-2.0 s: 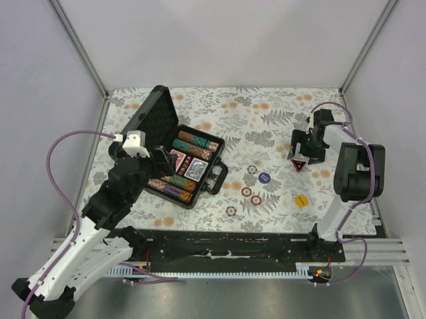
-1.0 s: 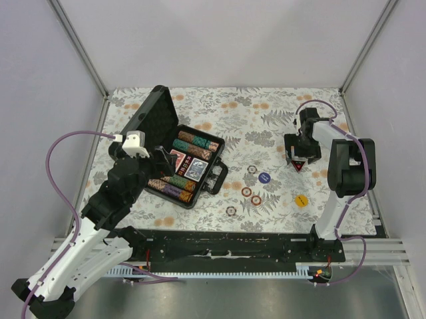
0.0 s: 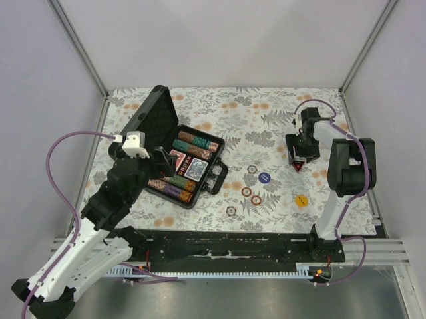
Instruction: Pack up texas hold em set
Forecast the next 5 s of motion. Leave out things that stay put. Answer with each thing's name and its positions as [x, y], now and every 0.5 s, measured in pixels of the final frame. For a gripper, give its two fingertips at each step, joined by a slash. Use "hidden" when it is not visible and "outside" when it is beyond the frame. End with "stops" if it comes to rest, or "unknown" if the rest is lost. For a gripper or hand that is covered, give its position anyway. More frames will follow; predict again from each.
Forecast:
red and black triangular button: [298, 165] [294, 164] [271, 160] [239, 159] [206, 160] [174, 161] [174, 160] [174, 160] [174, 160] hidden [174, 160]
robot's left gripper: [154, 156]/[176, 155] [154, 156]/[175, 155] [153, 156]/[175, 155] [149, 157]/[171, 156] [134, 161]/[156, 159] [130, 164]/[153, 162] [130, 165]/[153, 162] [133, 164]/[155, 163] [151, 161]/[172, 162] [170, 156]/[190, 159] [165, 153]/[185, 155]
robot's right gripper: [289, 163]/[305, 162] [287, 162]/[302, 162] [265, 157]/[279, 157] [220, 150]/[234, 145] [174, 160]/[186, 152] [171, 161]/[183, 153] [169, 162]/[183, 152] [174, 155]/[192, 146] [243, 177]/[264, 174] [285, 189]/[307, 197] [291, 190]/[308, 204]

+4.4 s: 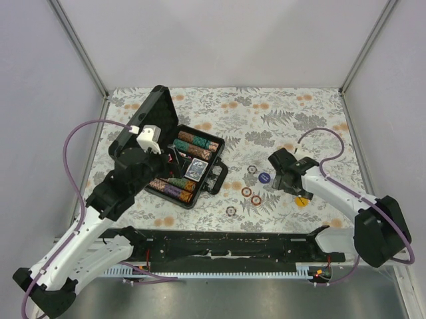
yellow round button: [301, 200] [301, 200] [299, 198] [297, 196] [294, 194] [282, 190] [236, 170] [197, 162] [197, 164] stops
robot's left gripper: [170, 157]/[190, 159] [166, 153]/[187, 155] [160, 153]/[182, 154] [159, 154]/[180, 154] [157, 154]/[178, 154] [157, 154]/[178, 154] [157, 154]/[178, 154] stops
robot's right gripper: [282, 188]/[304, 195] [292, 190]/[309, 205] [292, 191]/[303, 200] [290, 189]/[302, 200] [289, 191]/[298, 198] [283, 190]/[292, 197] [227, 164]/[238, 168] [191, 158]/[202, 159] [193, 161]/[203, 162] [191, 160]/[206, 160] [221, 160]/[236, 161]

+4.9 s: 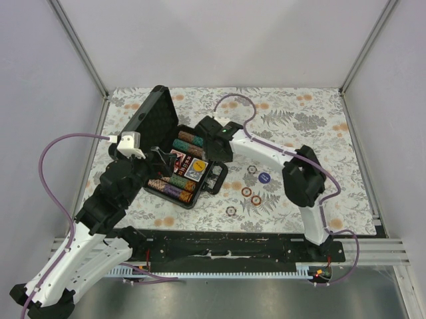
blue round button: [264, 177] [264, 177] [264, 177] [264, 177] [266, 177] [230, 156] [189, 154] [177, 159] stops
robot's left gripper: [153, 154]/[175, 153] [154, 154]/[176, 154] [155, 154]/[176, 154] [155, 154]/[177, 154] [155, 154]/[177, 154] [153, 154]/[174, 154] [140, 157]/[162, 154] [139, 158]/[161, 155] [139, 158]/[161, 155] [145, 159]/[167, 158] [151, 159]/[172, 159]
robot's right gripper: [209, 159]/[224, 160] [252, 176]/[268, 179] [256, 178]/[272, 182] [260, 176]/[273, 180] [261, 176]/[271, 179] [225, 153]/[236, 155] [182, 152]/[193, 152] [173, 157]/[183, 157] [171, 158]/[185, 157] [204, 153]/[220, 154] [241, 171]/[257, 172]

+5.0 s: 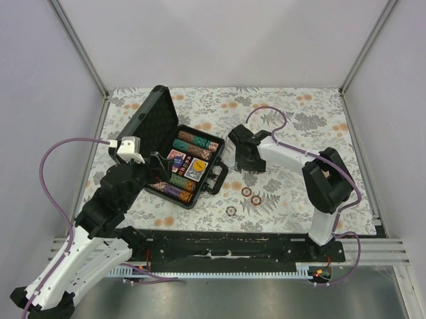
brown and white poker chip: [252, 169] [252, 169] [252, 169] [252, 169] [246, 173] [239, 171] [232, 169] [228, 167] [226, 167] hidden hidden
robot's left gripper: [151, 159]/[172, 159] [150, 159]/[172, 159] [150, 159]/[172, 159] [150, 159]/[172, 159] [150, 159]/[172, 159] [176, 162]/[194, 162] [211, 169]/[225, 170] [219, 167]/[227, 167] [224, 165]/[224, 165] [215, 156]/[215, 156] [211, 150]/[211, 150]
robot's right gripper: [242, 171]/[257, 172] [245, 168]/[259, 170] [245, 166]/[258, 169] [248, 167]/[257, 169] [243, 170]/[252, 171] [235, 166]/[244, 168] [230, 165]/[237, 170] [225, 162]/[232, 168] [224, 161]/[230, 168] [234, 161]/[247, 170] [241, 175]/[256, 181]

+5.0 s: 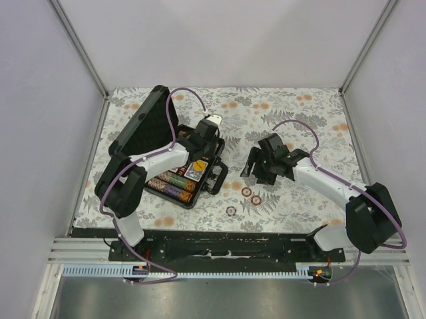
brown and white poker chip: [231, 211] [231, 211] [231, 211] [231, 211] [232, 207] [235, 197] [239, 188] [241, 177] [236, 170] [231, 163] [229, 160]
robot's left gripper: [211, 150]/[211, 150] [207, 150]/[210, 151] [203, 148]/[208, 150] [196, 143]/[205, 144] [194, 145]/[204, 146] [194, 145]/[204, 146] [188, 147]/[207, 149] [199, 158]/[216, 162] [218, 164]/[227, 167] [221, 160]/[228, 161] [225, 159]/[228, 159]
robot's right gripper: [241, 175]/[256, 181] [241, 177]/[256, 183] [238, 180]/[253, 184] [224, 208]/[240, 203] [226, 214]/[241, 207] [229, 211]/[236, 207] [229, 198]/[237, 196] [239, 173]/[247, 176] [231, 157]/[236, 162] [228, 157]/[232, 164] [227, 157]/[231, 164]

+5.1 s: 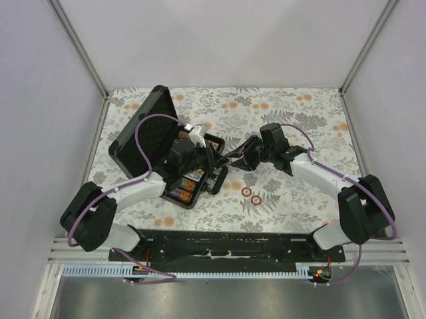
robot's left gripper: [226, 159]/[228, 159] [227, 159]/[227, 159] [220, 143]/[220, 143] [213, 148]/[213, 148] [211, 149]/[211, 149] [208, 145]/[208, 145] [210, 152]/[210, 152] [208, 155]/[209, 156] [206, 154]/[210, 155] [202, 143]/[209, 146] [194, 144]/[208, 148]
robot's right gripper: [227, 157]/[231, 163] [226, 155]/[233, 167] [241, 152]/[250, 165] [246, 160]/[256, 172] [244, 163]/[255, 175] [243, 163]/[254, 175] [243, 163]/[253, 175] [242, 164]/[253, 176] [242, 165]/[253, 177] [244, 181]/[260, 186] [239, 190]/[256, 189]

